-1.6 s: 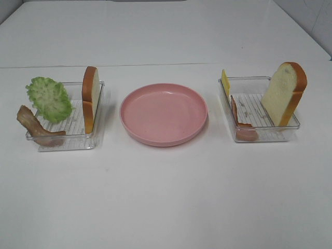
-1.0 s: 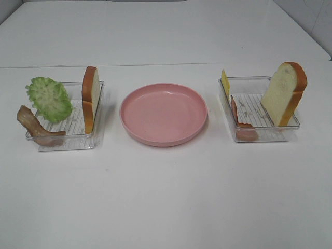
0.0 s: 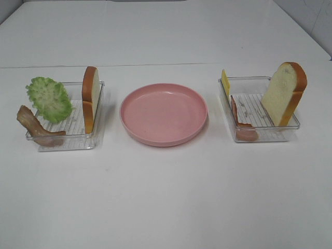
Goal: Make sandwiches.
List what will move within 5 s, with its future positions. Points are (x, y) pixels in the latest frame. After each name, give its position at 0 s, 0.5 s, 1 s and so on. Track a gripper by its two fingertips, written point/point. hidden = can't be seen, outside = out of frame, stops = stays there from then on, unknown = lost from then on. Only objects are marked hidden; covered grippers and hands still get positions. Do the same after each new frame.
white bread slice: (91, 100) (91, 100) (91, 100) (91, 100) (91, 100) (91, 100) (91, 100) (90, 98) (103, 62) (146, 72) (172, 92)
left gripper: outside outside outside outside outside (62, 69)/(103, 71) (74, 87)/(106, 89) (82, 81)/(95, 85) (88, 40)/(104, 46) (125, 55)/(142, 58) (152, 80)/(166, 78)

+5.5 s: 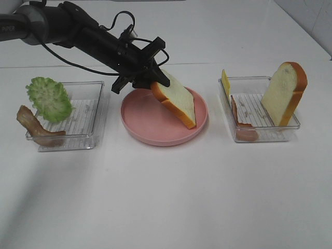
white bread slice: (174, 99) (169, 104) (166, 107) (164, 110) (163, 113) stops
green lettuce leaf: (50, 100) (50, 100) (50, 100) (50, 100) (50, 100) (50, 100) (51, 100) (52, 101) (77, 80) (128, 54) (177, 67)
left gripper: (155, 87)/(169, 86) (143, 97)/(173, 85) (108, 87)/(143, 77) (67, 72)/(105, 67) (25, 57)/(67, 56) (11, 70)/(50, 69) (24, 89)/(51, 88) (37, 93)/(48, 94) (65, 72)/(68, 73) (118, 48)/(122, 48) (174, 62)/(178, 60)

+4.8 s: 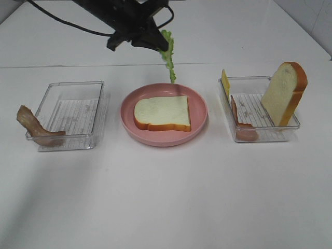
green lettuce leaf: (168, 55) (191, 84) (175, 99) (165, 107) (162, 108) stops
left gripper: (164, 50)/(168, 49) (189, 79)/(193, 77) (165, 93)/(169, 93) (144, 103)/(162, 100) (120, 87)/(152, 85) (74, 60)/(113, 62) (20, 76)/(61, 78) (0, 106)/(41, 107) (9, 117)/(45, 117) (19, 122)/(47, 122) (32, 121)/(40, 123)

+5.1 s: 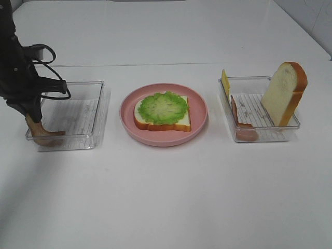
brown bacon strip: (42, 130) (68, 101) (120, 87) (171, 78) (177, 100) (161, 105) stops
left gripper: (34, 121)/(38, 122) (63, 89)/(68, 89) (117, 75)/(121, 74) (169, 65)/(173, 63) (170, 92)/(174, 90) (147, 98)/(152, 96) (89, 71)/(118, 73) (36, 57)/(77, 61) (4, 96)/(10, 99) outside outside

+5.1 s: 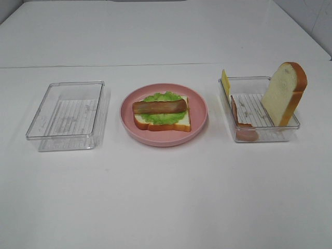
pinkish bacon strip: (242, 122) (242, 122) (242, 122) (242, 122) (242, 122) (242, 122) (242, 122) (238, 113) (189, 68) (156, 57) (135, 79)
right gripper: outside outside (315, 96)/(331, 103) (284, 90)/(317, 97) (239, 88)/(272, 92) (220, 100)/(250, 103) (227, 110)/(236, 111) (232, 95)/(235, 97) (196, 46)/(200, 50) (159, 29)/(162, 33) (136, 56)/(139, 60)

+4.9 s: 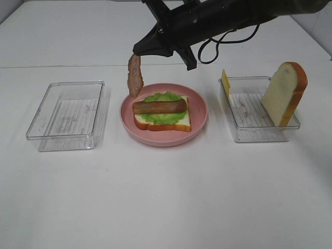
pinkish bacon strip: (135, 76) (136, 89) (149, 98) (157, 108) (159, 110) (162, 111) stops
yellow cheese slice: (226, 85) (226, 85) (226, 85) (226, 85) (226, 85) (226, 85) (226, 85) (226, 85) (226, 85) (222, 80) (198, 57)
right gripper: (133, 51)/(136, 55) (145, 71)/(148, 75) (166, 97)/(169, 100) (177, 105)/(181, 108) (192, 92)/(210, 94) (208, 79)/(238, 79) (207, 67)/(233, 66) (209, 82)/(233, 80) (217, 88)/(229, 85) (219, 81)/(222, 80) (197, 51)/(201, 51)

